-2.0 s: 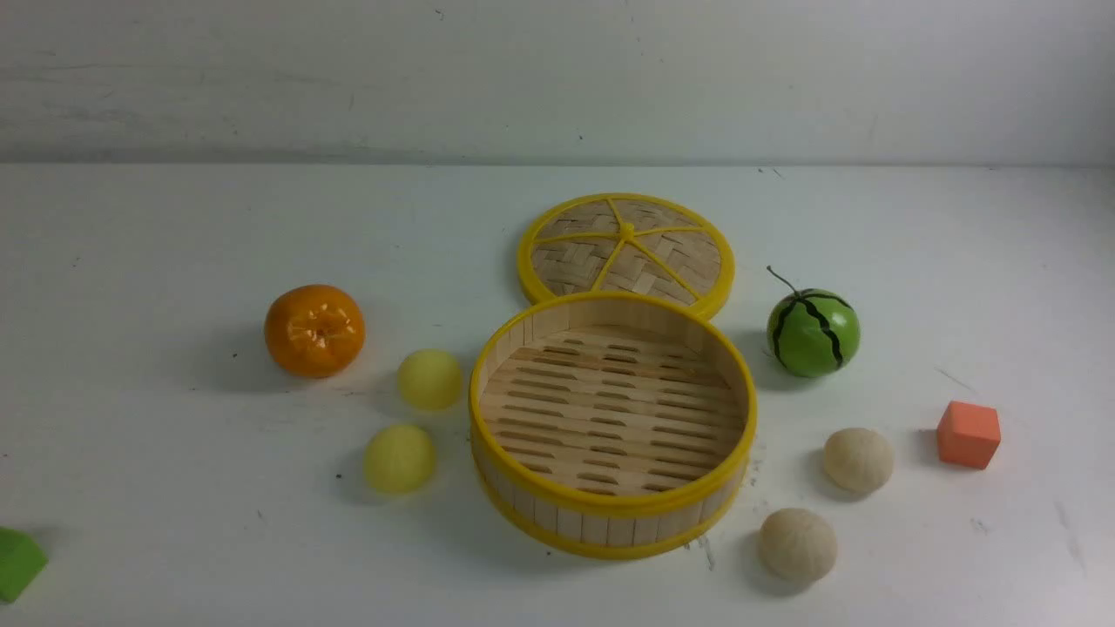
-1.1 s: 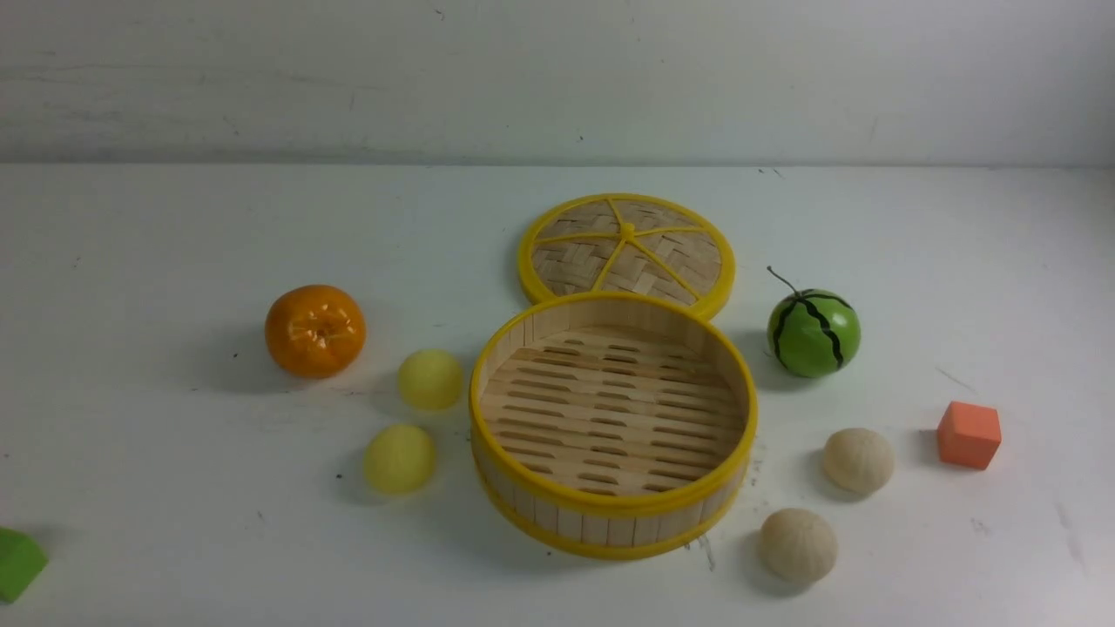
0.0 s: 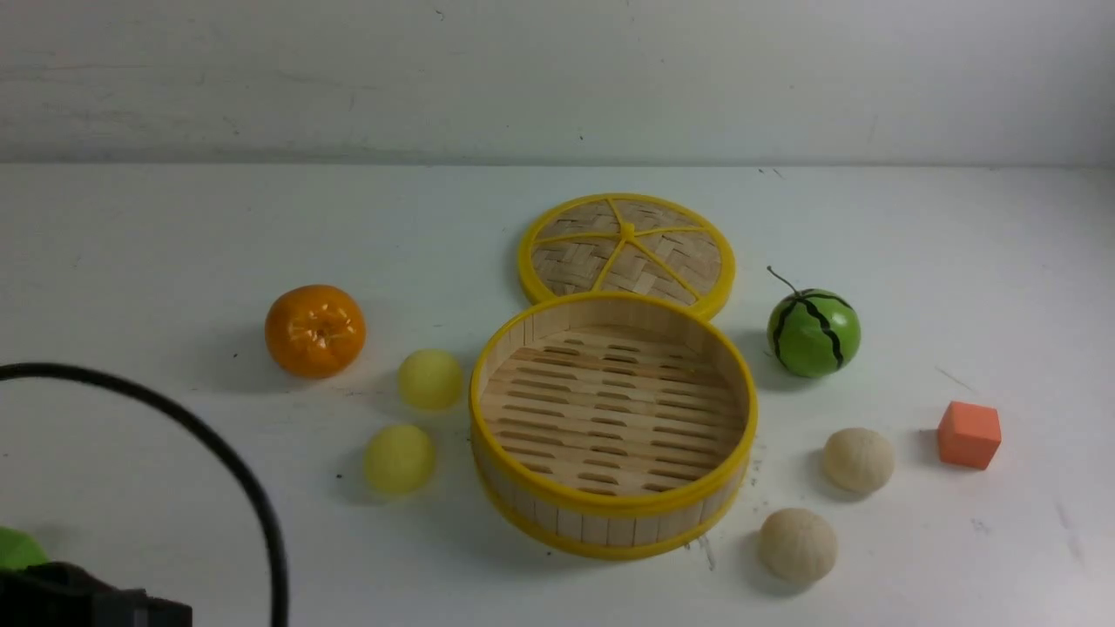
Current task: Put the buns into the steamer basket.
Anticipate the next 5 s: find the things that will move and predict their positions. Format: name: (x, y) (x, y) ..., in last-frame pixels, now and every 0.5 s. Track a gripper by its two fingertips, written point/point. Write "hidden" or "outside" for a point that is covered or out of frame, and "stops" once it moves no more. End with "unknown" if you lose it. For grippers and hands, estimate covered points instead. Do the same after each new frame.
yellow bun: (401, 458) (401, 458) (401, 458) (401, 458) (401, 458) (401, 458) (401, 458) (399, 457) (398, 431) (406, 456) (406, 456)
robot's left gripper: (180, 623)/(180, 623) (383, 507)/(383, 507) (405, 437)/(414, 439) (391, 447)/(427, 455) (405, 431)/(439, 438) (409, 446)/(439, 453) (403, 430)/(435, 436) (409, 433)/(438, 438) (413, 416)/(413, 416) (490, 302)/(490, 302) (426, 401)/(428, 402)

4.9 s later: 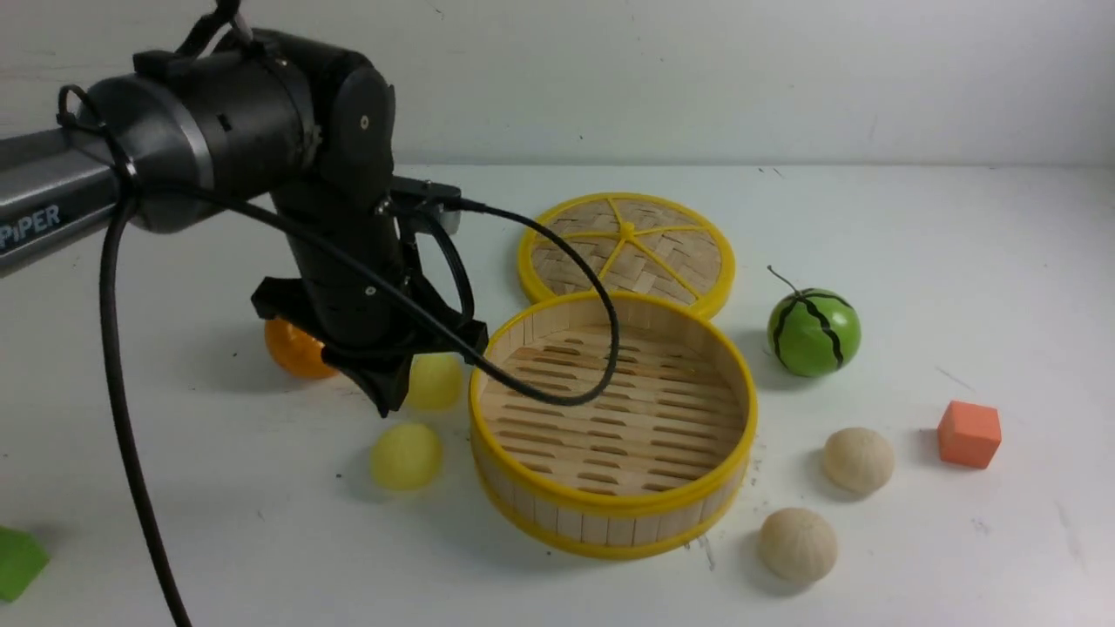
yellow bun: (406, 456) (406, 456) (410, 459) (408, 463) (474, 396) (549, 342) (554, 357) stops
robot's left gripper: (410, 390)/(410, 390) (398, 431)/(439, 436) (400, 440)/(438, 443) (416, 447)/(424, 448) (414, 399)/(414, 399) (581, 320)/(581, 320) (559, 335)/(597, 340) (455, 255)/(471, 259) (416, 339)/(449, 345) (437, 350)/(468, 356) (436, 360)/(462, 365)

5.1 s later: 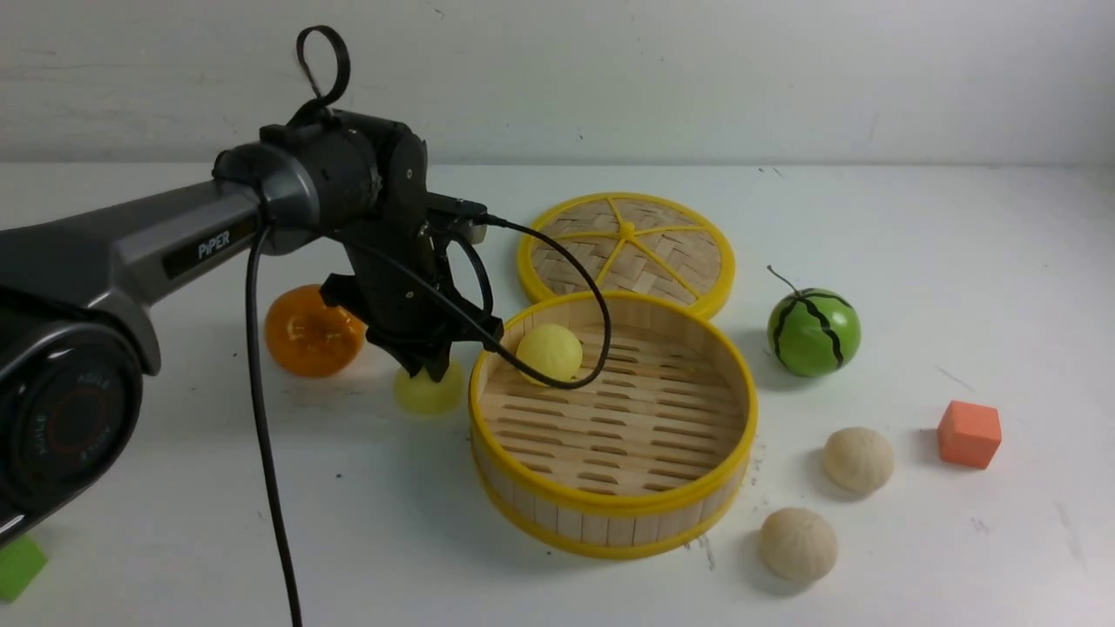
yellow bun: (429, 383) (429, 367) (497, 305) (564, 444) stops
robot's left gripper: (440, 364)/(459, 369) (445, 346)/(445, 346) (507, 275)/(507, 275) (595, 420)/(595, 420) (568, 392)/(620, 414) (452, 233)/(452, 233) (317, 487)/(317, 487) (236, 534)/(236, 534) (252, 540)/(252, 540) stops
robot's right gripper: outside outside outside outside outside outside outside outside (1005, 533)/(1041, 533) (800, 534)/(836, 528) (770, 525)/(805, 519)

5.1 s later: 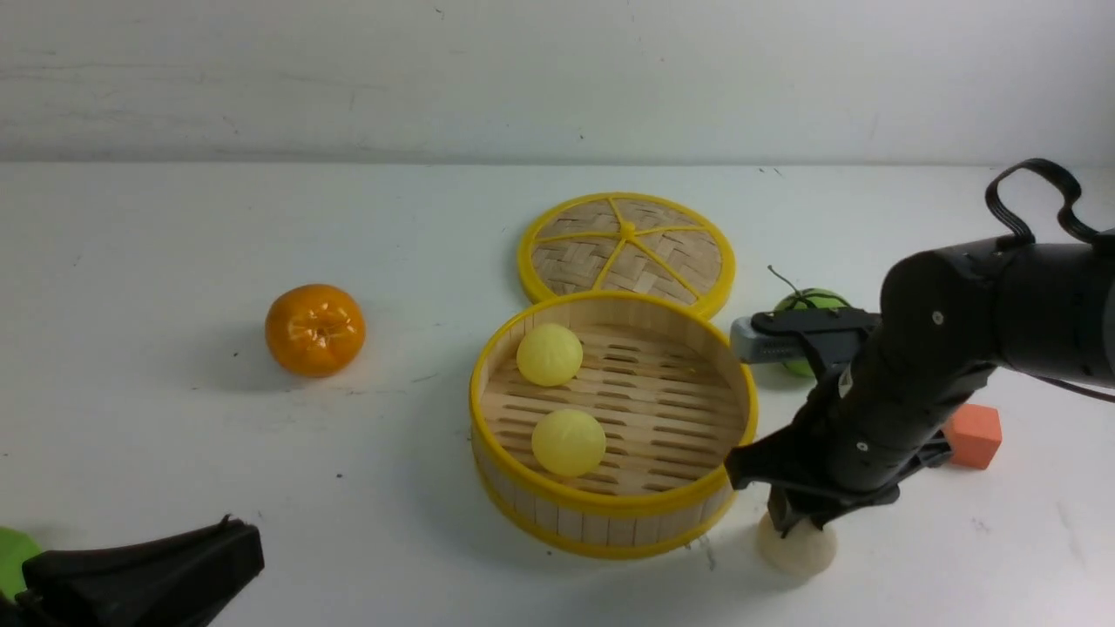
white bun: (796, 542) (798, 545) (801, 547) (803, 549) (721, 447) (653, 367) (645, 371) stops
robot's right gripper: (768, 522)/(803, 516) (774, 526)/(810, 521) (770, 530)/(803, 526) (792, 535)/(794, 535) (710, 328)/(714, 328) (641, 355)/(665, 352) (808, 352)/(858, 338) (855, 425)/(896, 425) (843, 447)/(882, 448) (840, 451)/(873, 452) (843, 447)/(867, 447)

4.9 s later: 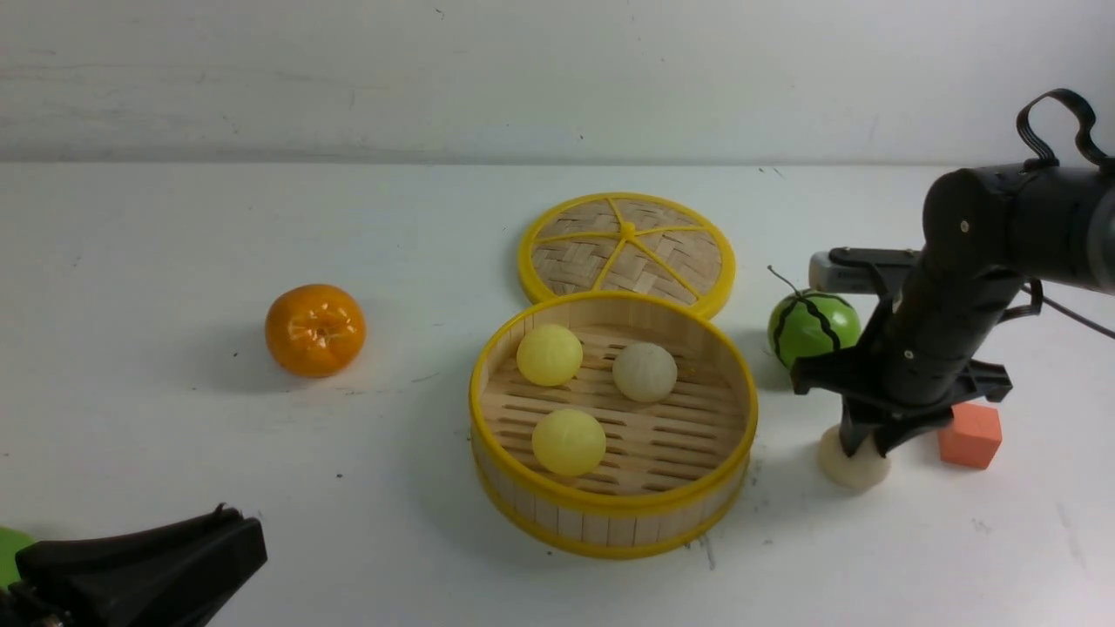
white bun: (854, 455) (862, 437) (672, 413) (671, 425) stops
robot's left gripper: (244, 528)/(256, 534) (244, 528)/(257, 534) (245, 525)/(259, 532) (244, 525)/(260, 532) (243, 525)/(261, 533) (242, 524)/(262, 533) (241, 524)/(263, 533) (242, 524)/(266, 535) (242, 528)/(268, 540) (153, 499)/(176, 507) outside
robot's right gripper: (840, 447)/(871, 447) (856, 430)/(860, 429) (677, 404)/(681, 403) (654, 411)/(707, 403) (918, 428)/(920, 427) (1099, 538)/(1100, 538) outside outside stops

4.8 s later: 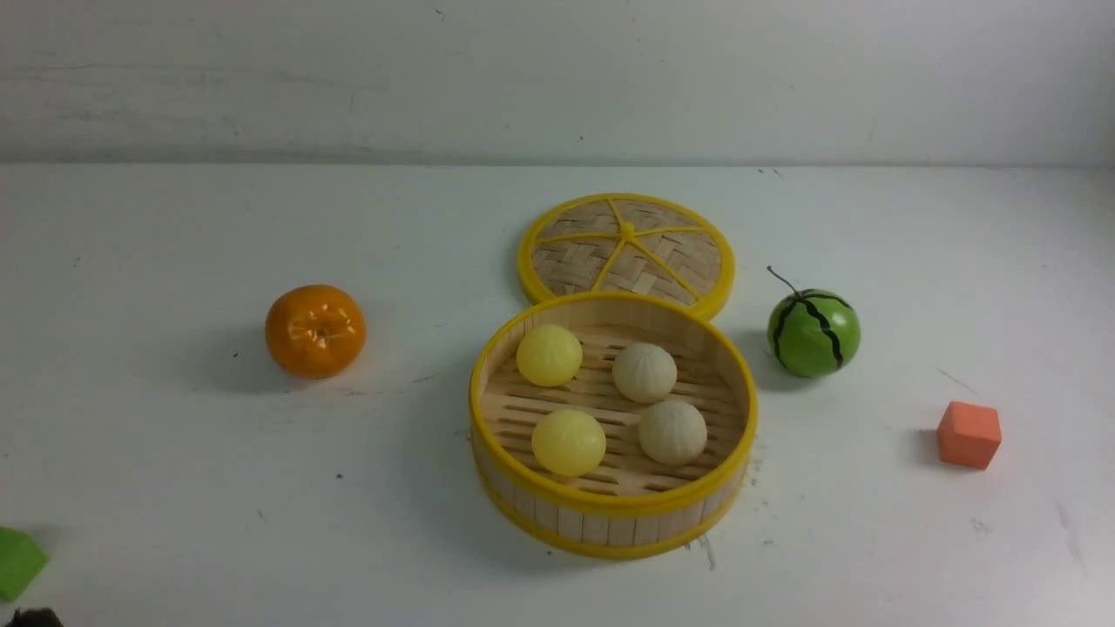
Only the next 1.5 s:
robot's left gripper: (43, 611)/(43, 611) outside stops

